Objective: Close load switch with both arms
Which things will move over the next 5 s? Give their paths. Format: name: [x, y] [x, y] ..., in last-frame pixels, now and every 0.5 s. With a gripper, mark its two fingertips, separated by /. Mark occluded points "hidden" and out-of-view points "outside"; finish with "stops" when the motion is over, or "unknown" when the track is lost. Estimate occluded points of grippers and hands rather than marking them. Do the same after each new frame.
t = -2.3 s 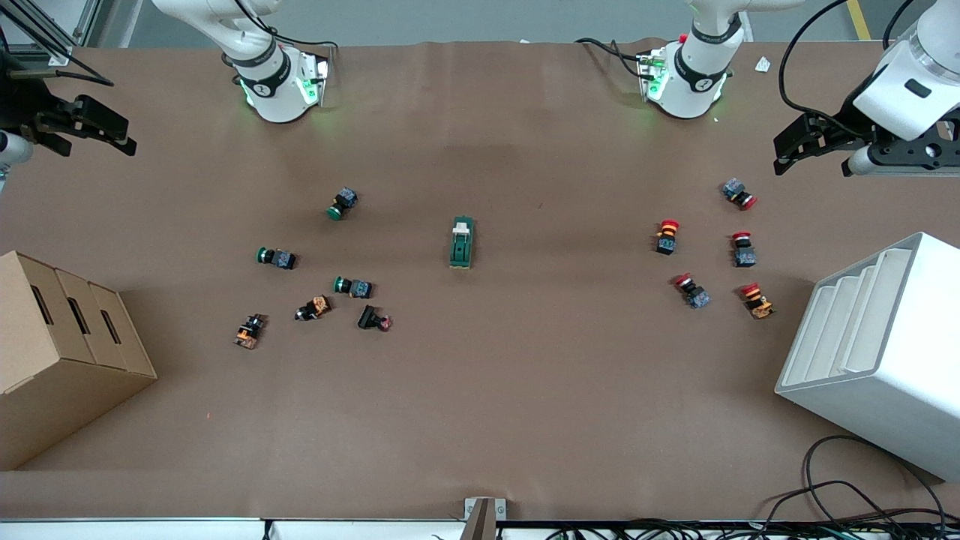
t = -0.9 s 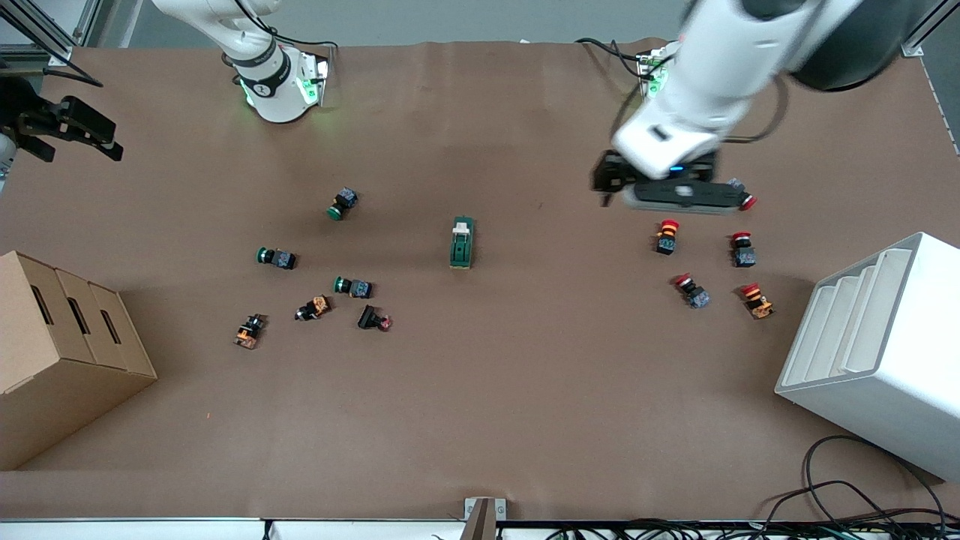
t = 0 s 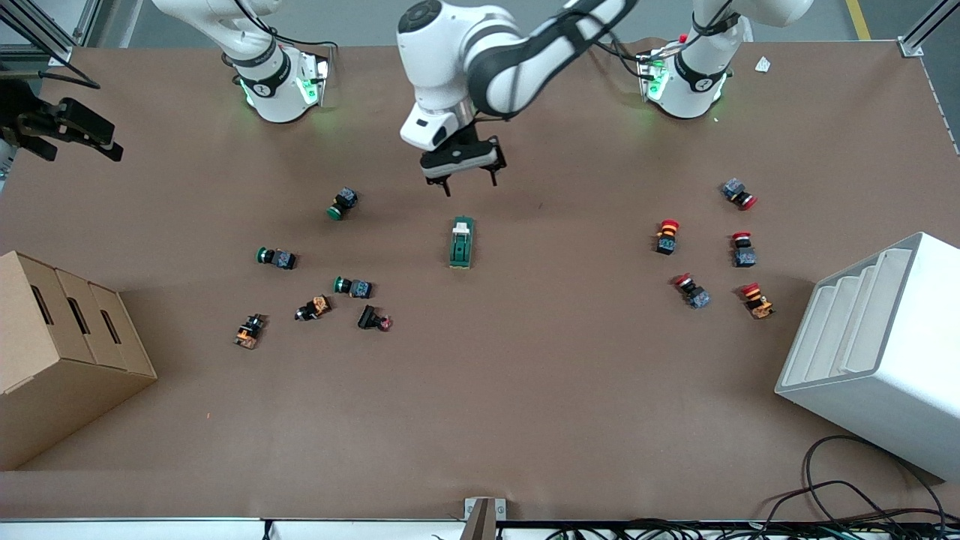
robot's left gripper: [450, 193]/[492, 183] [441, 199]/[478, 192] [439, 209]/[476, 207] [446, 219]/[482, 219] stops
robot's right gripper: [58, 156]/[119, 156] [80, 179]/[137, 180] [148, 219]/[198, 229] [283, 230]/[323, 251] [370, 231]/[402, 253] [425, 227]/[454, 249] [454, 217]/[481, 238] [463, 217]/[489, 238] [464, 221]/[489, 242] [464, 222]/[489, 245] [458, 247]/[481, 272]

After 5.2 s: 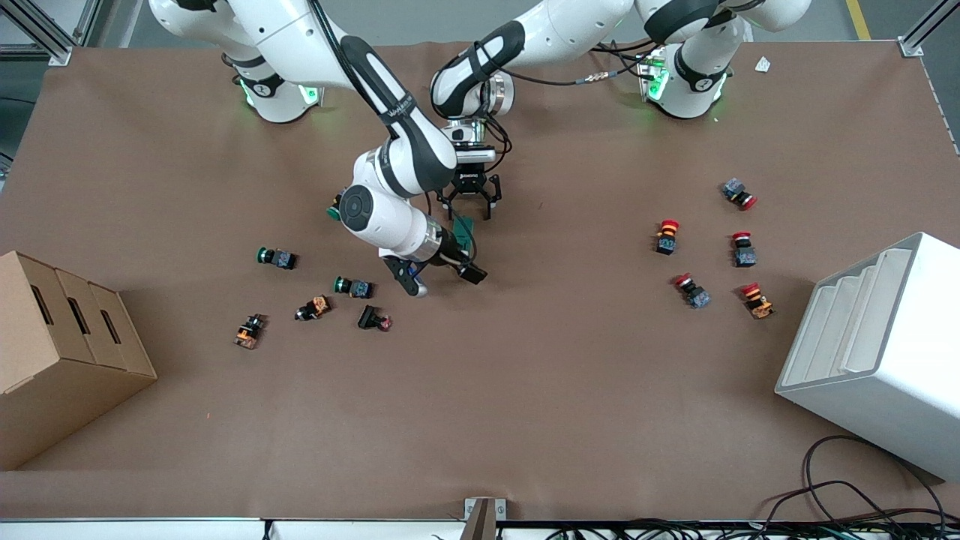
robot's left gripper: [452, 220]/[488, 219] [454, 221]/[489, 220] [454, 221]/[489, 220] [454, 225]/[489, 224] [439, 225]/[477, 219] [429, 234]/[468, 224] [447, 256]/[490, 241] [500, 273]/[551, 258] [548, 286]/[603, 272] [611, 279]/[670, 268] [716, 251]/[782, 250]
robot's right gripper: [460, 251]/[483, 275] [463, 260]/[486, 284] [453, 273]/[476, 297] [402, 293]/[430, 313] [286, 303]/[323, 312] [172, 286]/[219, 286] [122, 262]/[175, 262] [103, 245]/[157, 247] [83, 224]/[140, 226] [52, 209]/[113, 211] [48, 206]/[110, 207]

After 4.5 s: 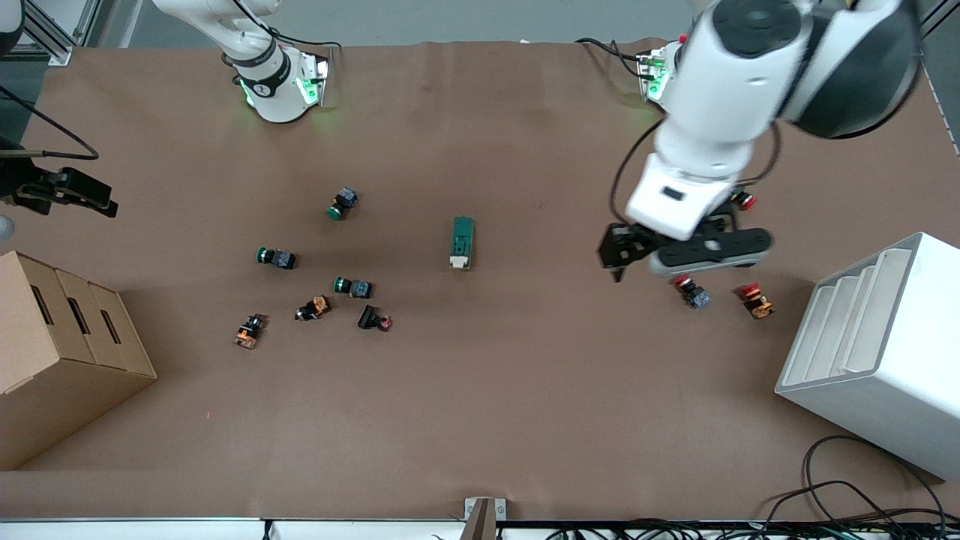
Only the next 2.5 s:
robot's left gripper: [617, 277]/[677, 267] [721, 249]/[787, 248] [791, 210]/[857, 212] [786, 180]/[851, 182] [778, 169]/[841, 174] [784, 164]/[850, 170]
robot's right gripper: [51, 209]/[113, 211] [50, 205]/[112, 206] [65, 195]/[124, 194] [56, 164]/[117, 164] [57, 145]/[118, 145] [62, 143]/[121, 142]

